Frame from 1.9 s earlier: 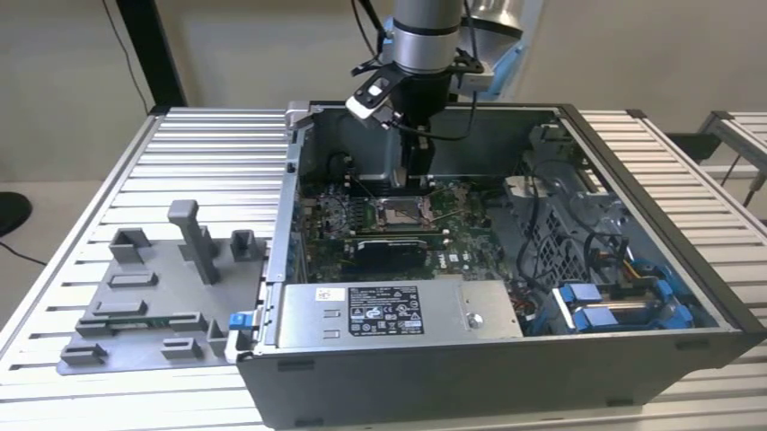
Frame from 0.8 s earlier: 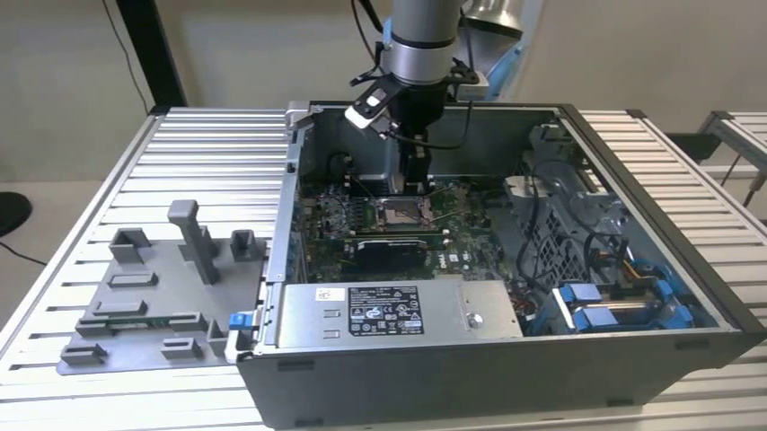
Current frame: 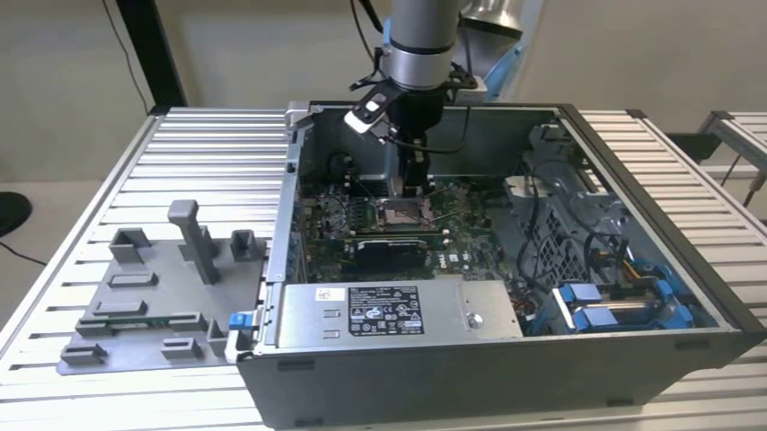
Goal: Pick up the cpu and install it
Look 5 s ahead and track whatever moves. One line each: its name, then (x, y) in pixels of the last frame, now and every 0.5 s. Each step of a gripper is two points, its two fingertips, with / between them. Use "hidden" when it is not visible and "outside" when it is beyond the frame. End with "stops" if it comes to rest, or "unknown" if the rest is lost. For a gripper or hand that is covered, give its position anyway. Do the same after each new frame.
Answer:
square silver CPU: (403, 187) (402, 189) (401, 191) (401, 192) (401, 193) (401, 194) (401, 196) (401, 198) stops
gripper: (405, 188)/(405, 188) (404, 190)/(404, 190) (404, 191)/(404, 191) (403, 191)/(403, 191) (403, 192)/(403, 192) (403, 195)/(403, 195) (403, 198)/(403, 198) (402, 200)/(402, 200) (402, 201)/(402, 201) stops

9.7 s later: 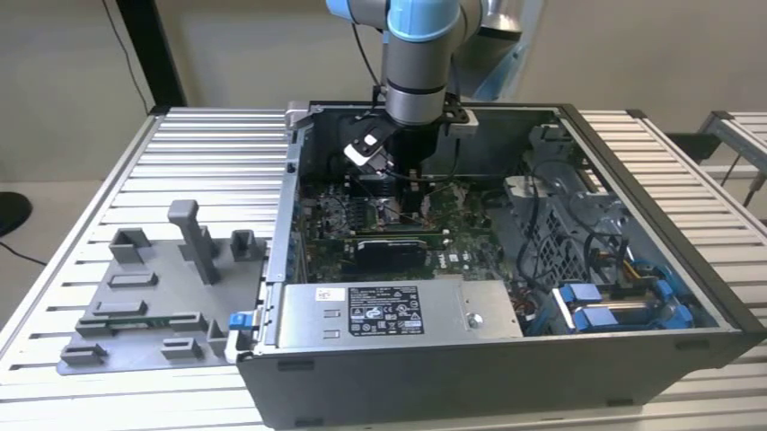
gripper: (401, 212)/(401, 212) (401, 212)/(401, 212) (401, 212)/(401, 212) (401, 212)/(401, 212) (401, 213)/(401, 213) (401, 213)/(401, 213) (401, 213)/(401, 213) (401, 213)/(401, 213) (401, 213)/(401, 213) (401, 213)/(401, 213) (406, 226)/(399, 190)

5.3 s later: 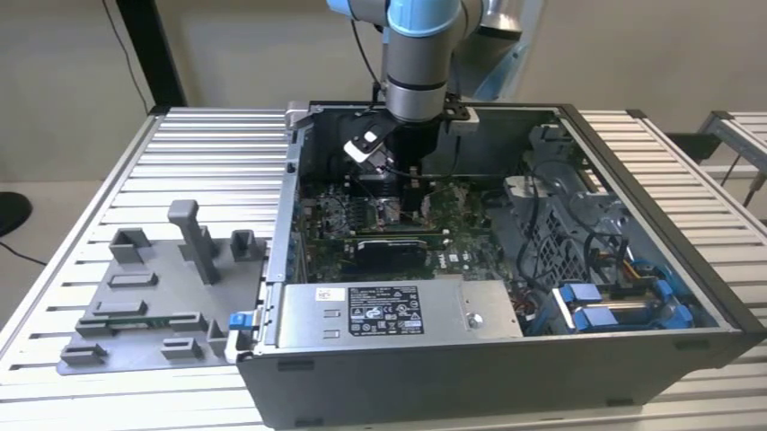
gripper: (406, 223)/(399, 188) (408, 212)/(400, 177) (409, 203)/(401, 168) (410, 198)/(402, 163) (410, 194)/(402, 159) (410, 194)/(402, 159) (405, 182)/(405, 182) (405, 182)/(405, 182) (405, 182)/(405, 182) (406, 182)/(406, 182) (416, 182)/(416, 182)

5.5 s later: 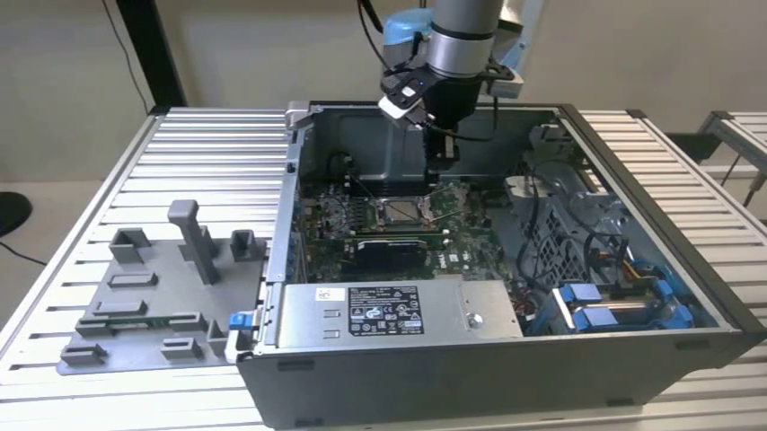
gripper: (429, 182)/(429, 182) (442, 182)/(442, 182) (455, 181)/(455, 181) (468, 182)/(468, 182) (478, 183)/(478, 183) (481, 185)/(481, 185) (480, 188)/(480, 188) (479, 191)/(479, 191) (477, 193)/(477, 193) (475, 195)/(475, 195) (473, 199)/(473, 199)

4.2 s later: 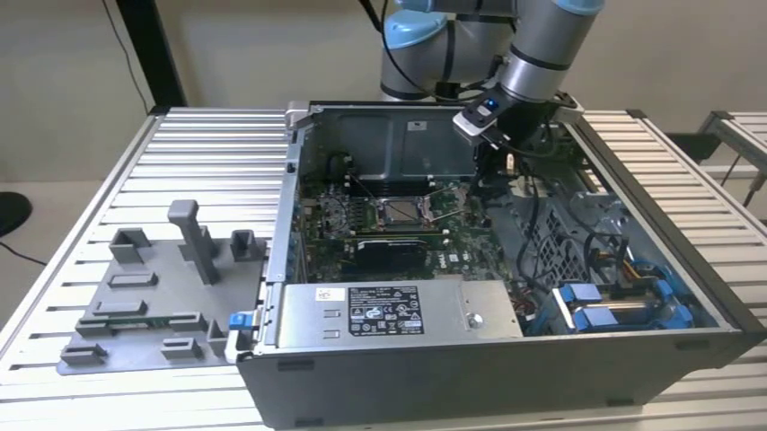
gripper: (476, 194)/(476, 194) (474, 196)/(474, 196) (472, 200)/(472, 200) (471, 204)/(471, 204) (469, 206)/(469, 206) (466, 204)/(466, 204) (464, 202)/(464, 202) (461, 199)/(461, 199) (456, 199)/(456, 199) (449, 199)/(449, 199) (440, 199)/(440, 199)

